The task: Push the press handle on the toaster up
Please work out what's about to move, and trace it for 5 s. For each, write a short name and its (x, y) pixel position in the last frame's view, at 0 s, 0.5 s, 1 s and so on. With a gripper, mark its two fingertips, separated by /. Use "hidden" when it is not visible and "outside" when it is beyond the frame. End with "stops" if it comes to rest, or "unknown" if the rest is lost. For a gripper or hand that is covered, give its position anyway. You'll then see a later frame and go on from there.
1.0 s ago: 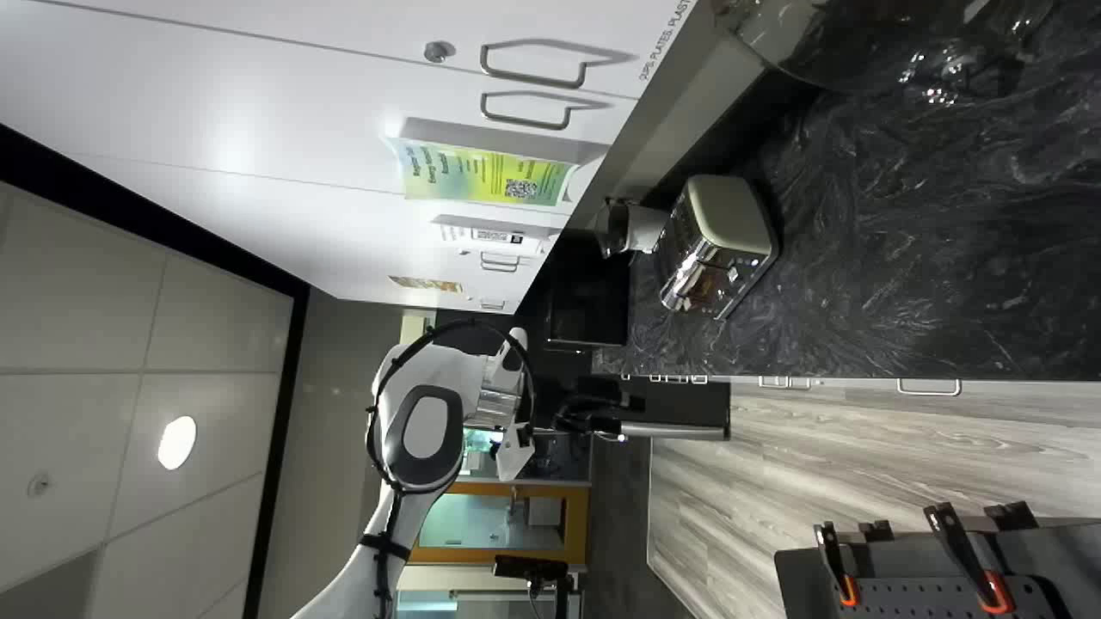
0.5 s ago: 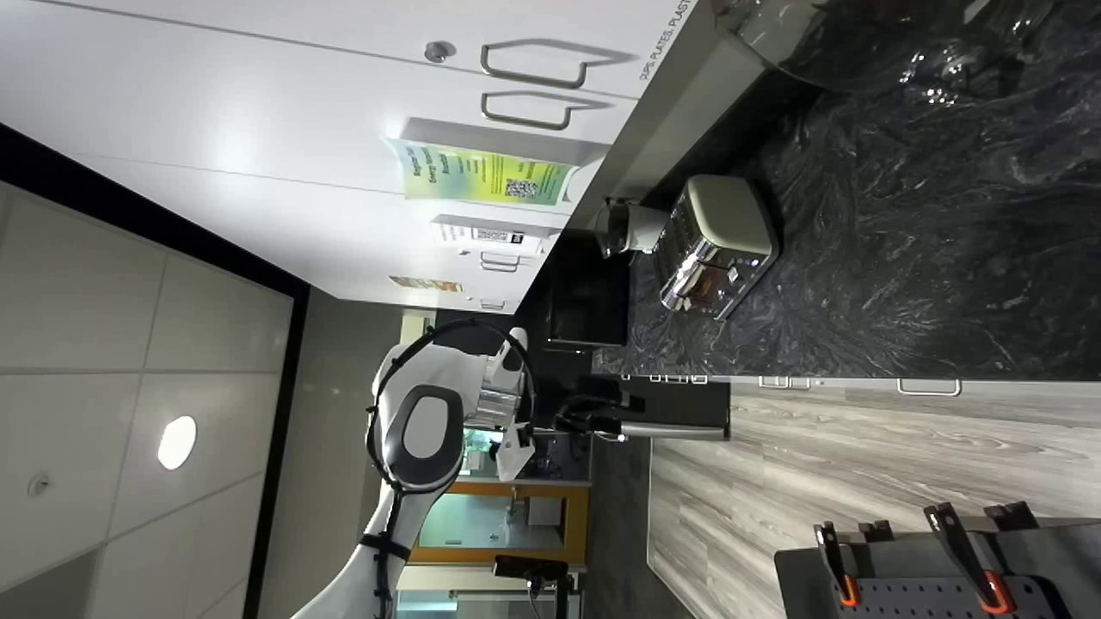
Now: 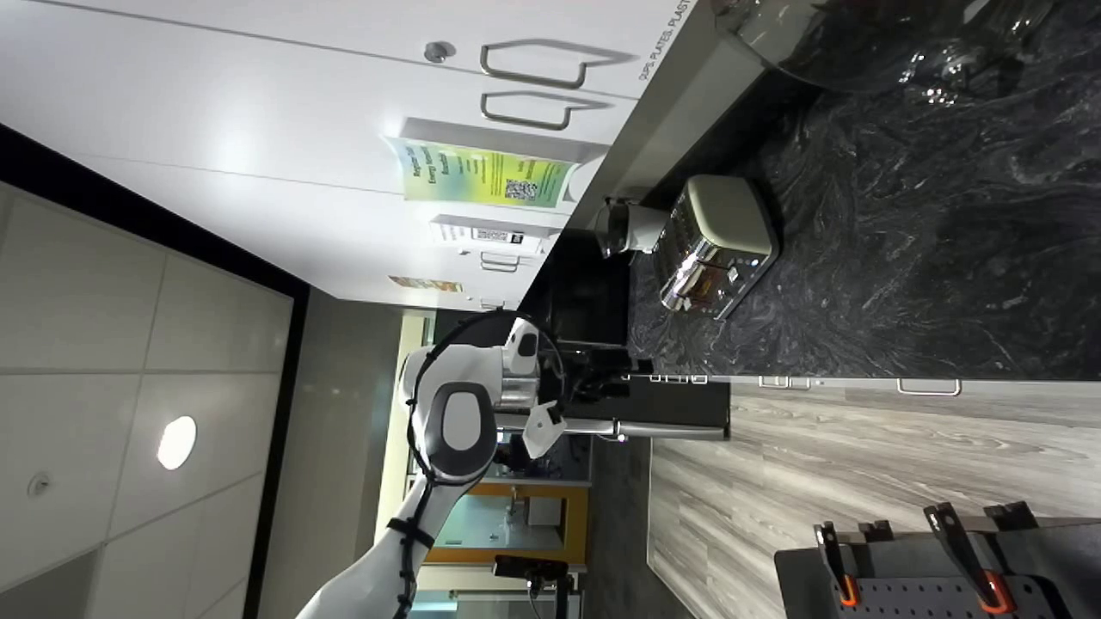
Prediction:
gripper: (649, 367)/(627, 390) (668, 330)/(648, 353) (700, 327)/(681, 351) (710, 326)/(690, 350) (713, 321)/(694, 345) (724, 300)/(705, 325) (740, 284)/(721, 310) (758, 276)/(739, 302) (761, 274)/(742, 301) (757, 278)/(746, 291) (754, 282)/(754, 283)

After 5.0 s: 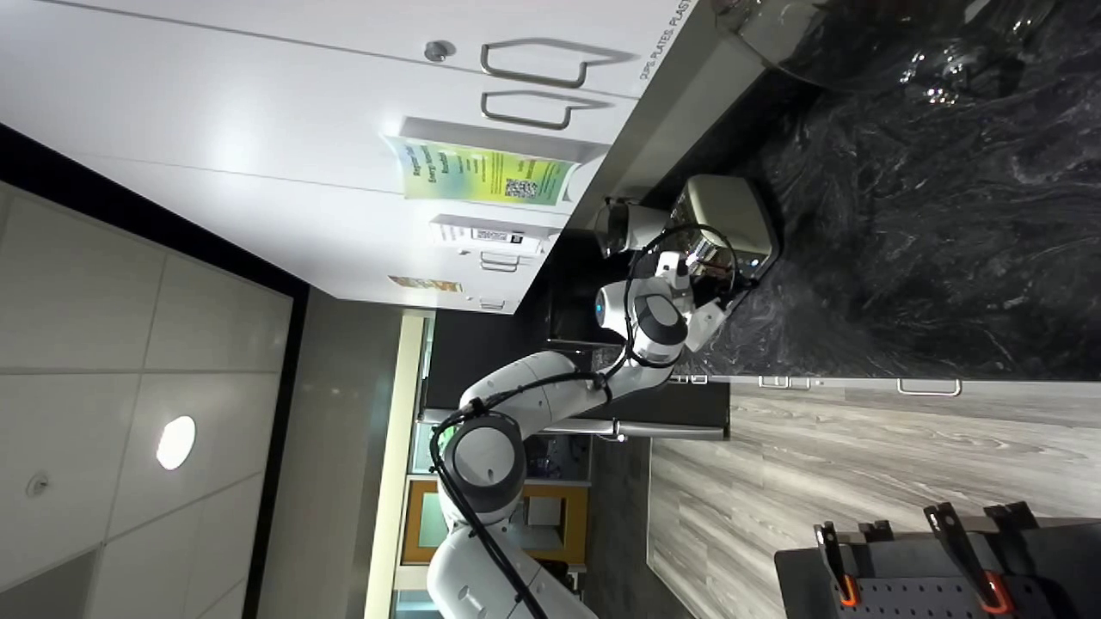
gripper: (754, 282)/(754, 283) (759, 276)/(759, 276) (759, 268)/(759, 268) (755, 265)/(754, 265) (754, 265)/(754, 265) (754, 275)/(754, 275) (762, 282)/(762, 282) (758, 299)/(758, 299) (739, 321)/(739, 322) (731, 329)/(727, 334) (724, 328)/(709, 347)

